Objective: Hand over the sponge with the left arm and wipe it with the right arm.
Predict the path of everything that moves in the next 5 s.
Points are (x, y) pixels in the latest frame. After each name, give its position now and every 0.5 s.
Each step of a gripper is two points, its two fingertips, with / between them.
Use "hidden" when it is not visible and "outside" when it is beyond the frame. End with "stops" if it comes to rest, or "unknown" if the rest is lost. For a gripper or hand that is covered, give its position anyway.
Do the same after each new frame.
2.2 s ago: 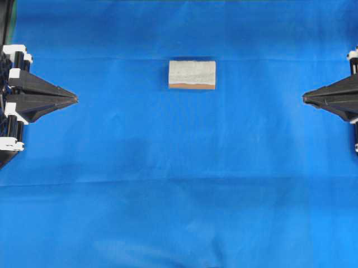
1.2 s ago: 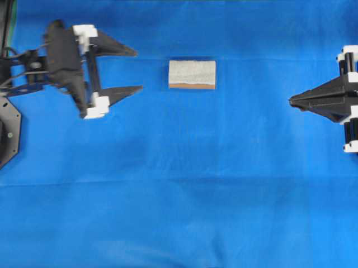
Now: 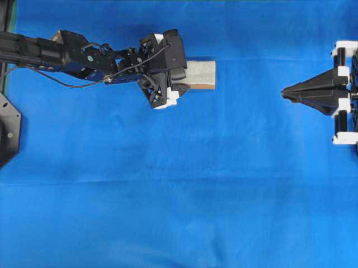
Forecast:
grey and orange sponge: (192, 75) (189, 75) (194, 92) (197, 106) (197, 116) (197, 117) (197, 117) (197, 117) (196, 116) (195, 115) (200, 115)
robot's left gripper: (186, 60)/(192, 93) (182, 70)/(185, 86) (188, 80)/(190, 99) (189, 109)/(192, 128) (189, 109)/(192, 128) (189, 109)/(192, 128) (189, 109)/(192, 128) (189, 109)/(192, 127) (189, 109)/(191, 127) (189, 111)/(191, 125) (179, 98)/(181, 133)
robot's right gripper: (288, 100)/(288, 88) (287, 100)/(287, 87) (287, 98)/(287, 86) (284, 99)/(284, 87) (276, 116)/(275, 79) (261, 124)/(262, 81) (230, 127)/(232, 85) (204, 131)/(207, 91) (200, 134)/(203, 95) (201, 123)/(203, 105) (209, 123)/(210, 105)

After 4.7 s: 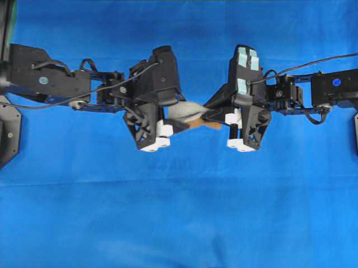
grey and orange sponge: (195, 115) (204, 114) (199, 122) (198, 131) (202, 98) (195, 112) (194, 150) (201, 94) (193, 129) (193, 151) (194, 135)
robot's left gripper: (188, 103)/(192, 132) (162, 97)/(162, 133) (154, 95)/(155, 132) (154, 96)/(154, 132) (154, 96)/(154, 133) (154, 96)/(154, 133) (155, 96)/(155, 132) (155, 96)/(155, 132) (155, 96)/(155, 132) (155, 96)/(155, 133) (155, 99)/(154, 136)
robot's right gripper: (203, 122)/(204, 105) (213, 123)/(215, 105) (207, 128)/(209, 111) (205, 140)/(206, 125) (208, 100)/(212, 85) (204, 124)/(206, 109) (201, 161)/(201, 145) (206, 98)/(210, 84) (201, 141)/(203, 126) (200, 161)/(200, 145) (202, 121)/(205, 106)

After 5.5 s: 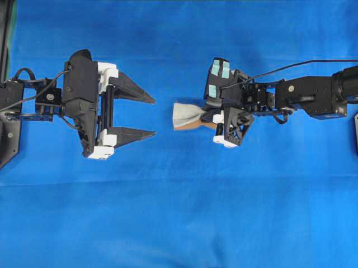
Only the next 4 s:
robot's left gripper: (155, 100)/(154, 137) (155, 100)/(154, 137) (155, 100)/(154, 137) (155, 100)/(154, 137) (133, 99)/(131, 137) (76, 94)/(71, 133) (52, 102)/(46, 138) stops
robot's right gripper: (202, 123)/(205, 109) (203, 137)/(209, 104) (208, 129)/(213, 92) (213, 123)/(217, 83) (244, 114)/(248, 70) (315, 113)/(317, 67) (322, 123)/(322, 82) (318, 122)/(320, 81) (318, 122)/(320, 81)

